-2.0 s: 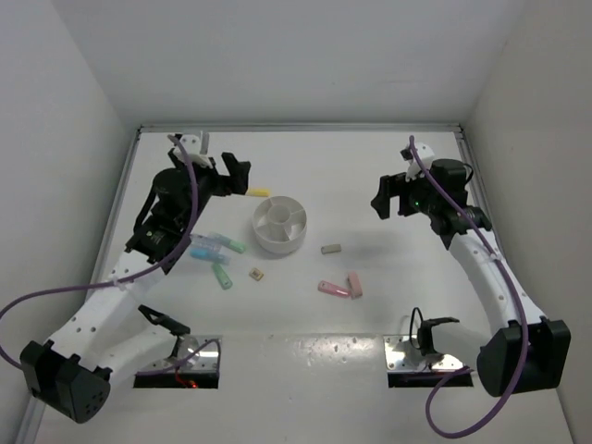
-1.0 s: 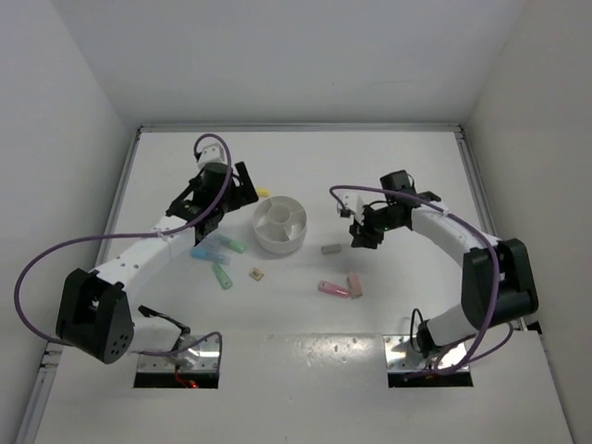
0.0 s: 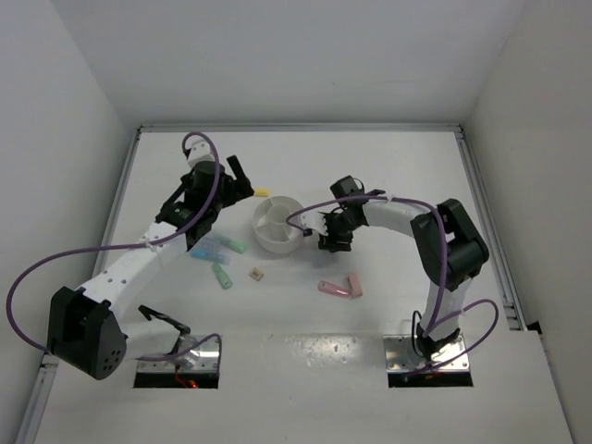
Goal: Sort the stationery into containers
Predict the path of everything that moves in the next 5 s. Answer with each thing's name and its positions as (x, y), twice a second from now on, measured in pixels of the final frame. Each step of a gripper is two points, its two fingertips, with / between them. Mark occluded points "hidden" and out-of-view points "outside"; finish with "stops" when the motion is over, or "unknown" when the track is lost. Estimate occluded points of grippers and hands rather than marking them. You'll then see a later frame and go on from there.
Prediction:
robot's left gripper: (217, 191)/(247, 181) (217, 191)/(247, 181) (217, 191)/(247, 180) (218, 191)/(248, 181) (218, 191)/(248, 182) (218, 191)/(248, 182) (218, 191)/(248, 182) (231, 187)/(231, 187) (171, 198)/(197, 175) (167, 199)/(192, 174) (166, 199)/(191, 175)
robot's right gripper: (332, 252)/(329, 235) (336, 259)/(333, 248) (340, 239)/(339, 236) (327, 187)/(327, 182) (316, 213)/(314, 209) (308, 222)/(306, 219) (308, 227)/(297, 211) (292, 218)/(291, 216) (263, 295)/(264, 274) (247, 275)/(255, 259) (251, 274)/(258, 263)

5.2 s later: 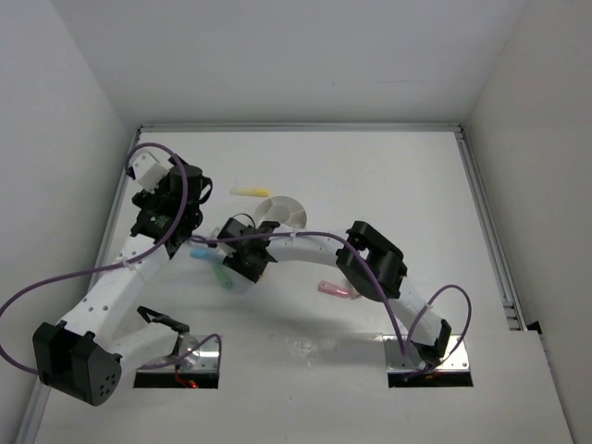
small tan eraser: (256, 274) (258, 279) hidden hidden hidden (299, 226) stops
clear bottle with blue cap: (204, 242) (204, 242) (204, 242) (204, 242) (204, 242) (204, 242) (204, 242) (204, 242) (204, 242) (204, 241) (211, 231)
robot's left gripper: (164, 199)/(188, 174) (157, 199)/(178, 174) (156, 199)/(177, 175) (157, 199)/(178, 175) (158, 199)/(178, 175) (158, 199)/(179, 175) (168, 188)/(171, 184) (183, 230)/(201, 210) (191, 246)/(199, 234) (197, 242)/(202, 235) (200, 243)/(205, 236)
robot's right gripper: (252, 277)/(258, 267) (255, 278)/(256, 275) (280, 219)/(282, 215) (300, 214)/(303, 211) (300, 223)/(303, 220) (293, 221)/(297, 218) (296, 220)/(297, 219) (296, 233)/(308, 206) (307, 243)/(318, 215) (307, 239)/(320, 211) (307, 238)/(320, 210)

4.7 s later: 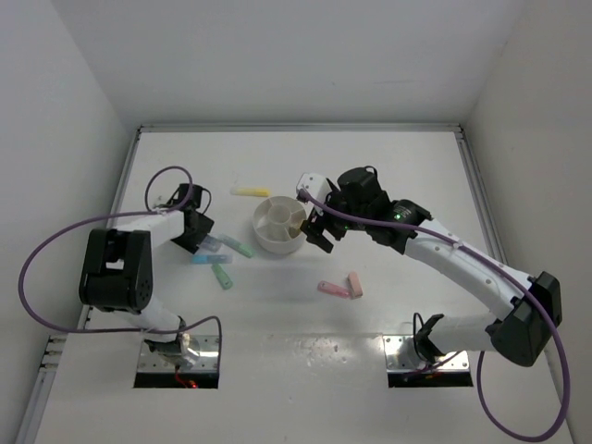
clear bottle with blue cap: (204, 241) (217, 222) (257, 189) (283, 175) (286, 180) (288, 187) (286, 201) (281, 214) stops
robot's left gripper: (197, 247)/(207, 233) (205, 232)/(212, 226) (254, 186)/(262, 187) (281, 181)/(288, 185) (288, 187)/(294, 191) (287, 195)/(293, 198) (283, 196)/(294, 202) (237, 142)/(241, 140) (230, 190)/(242, 173) (236, 194)/(246, 177) (239, 198)/(247, 186)
robot's right gripper: (307, 238)/(320, 210) (308, 237)/(320, 209) (324, 220)/(325, 219) stops

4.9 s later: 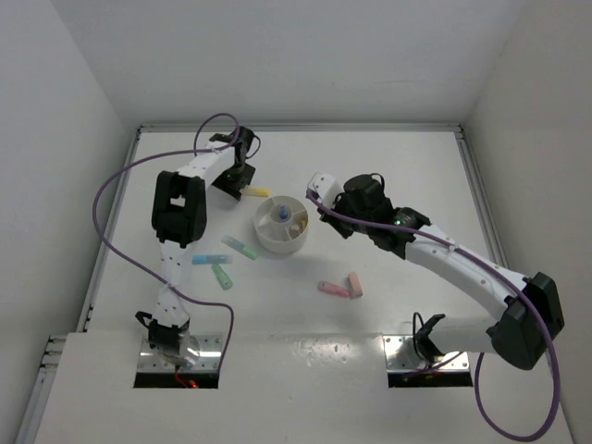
yellow highlighter: (251, 191) (249, 196) (238, 206) (224, 177) (237, 179) (254, 173) (259, 185) (264, 198) (266, 206) stops
robot's left gripper: (238, 199)/(247, 185) (234, 204)/(241, 195) (230, 209)/(233, 205) (209, 171)/(213, 166) (235, 187)/(241, 186) (247, 154)/(253, 153) (257, 166)/(262, 167) (263, 178)/(268, 178) (261, 185)/(272, 186) (237, 182)/(238, 181) (221, 234)/(232, 219)

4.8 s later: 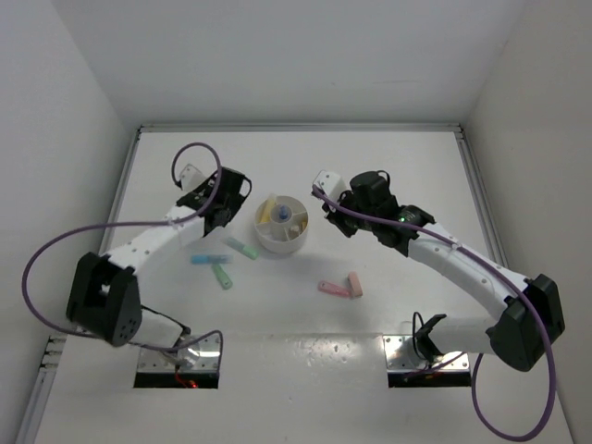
yellow highlighter: (267, 209) (267, 209) (267, 209) (267, 209) (267, 209) (267, 209) (267, 209) (266, 209) (265, 209) (264, 212) (262, 223)
green highlighter: (240, 247) (240, 247) (240, 247) (241, 247) (241, 227) (243, 191) (257, 184) (264, 189) (267, 197) (265, 208) (266, 221)
robot's left gripper: (226, 211)/(235, 200) (218, 243)/(228, 228) (226, 246)/(236, 232) (229, 244)/(236, 236) (228, 240)/(232, 236) (230, 164)/(235, 163) (255, 165)/(260, 166) (263, 175)/(268, 176) (268, 183)/(274, 184) (266, 186)/(271, 188) (262, 190)/(273, 192)

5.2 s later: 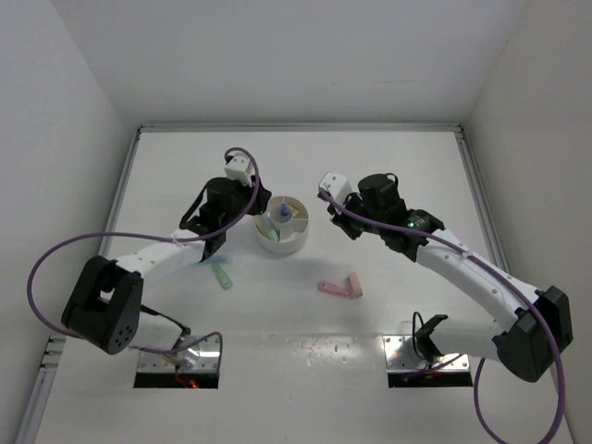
green highlighter: (268, 227) (274, 230) (276, 231) (277, 231) (277, 231) (277, 231) (277, 231) (277, 231) hidden (279, 229) (283, 228)
blue highlighter: (211, 259) (211, 259) (211, 259) (211, 259) (211, 260) (210, 259) (250, 229) (281, 204) hidden (276, 222) (279, 218)
robot's left gripper: (261, 190)/(271, 192) (232, 208)/(244, 198) (200, 263)/(205, 243) (202, 261)/(207, 242) (201, 266)/(204, 252) (202, 260)/(203, 256) (240, 197)/(245, 194) (278, 200)/(284, 199) (276, 217)/(282, 217) (271, 216)/(277, 215) (278, 215)/(284, 214)

